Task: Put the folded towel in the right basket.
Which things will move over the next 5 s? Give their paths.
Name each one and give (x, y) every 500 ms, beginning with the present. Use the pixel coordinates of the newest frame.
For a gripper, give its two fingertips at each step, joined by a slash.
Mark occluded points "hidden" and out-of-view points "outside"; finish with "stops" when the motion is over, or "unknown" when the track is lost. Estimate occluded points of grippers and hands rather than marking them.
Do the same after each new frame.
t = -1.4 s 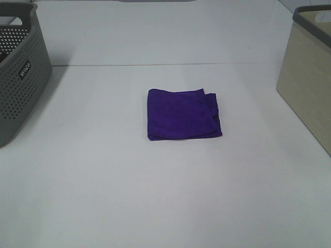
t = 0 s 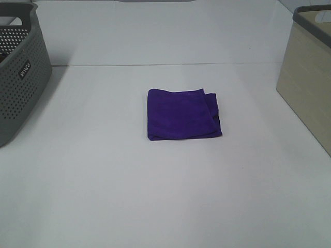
black robot gripper: outside outside outside outside outside outside outside outside (196, 82)/(238, 93) (198, 97)/(236, 106) (195, 108)/(231, 116)

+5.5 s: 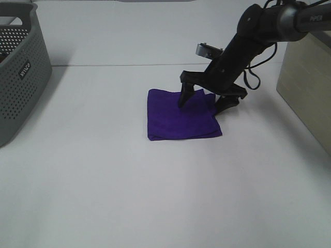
folded purple towel: (183, 115) (176, 116) (169, 118) (181, 25) hidden hidden hidden hidden hidden hidden hidden
black robot gripper: (180, 107)/(215, 113) (173, 100)/(193, 103) (166, 94)/(171, 93) outside outside outside outside outside outside outside outside

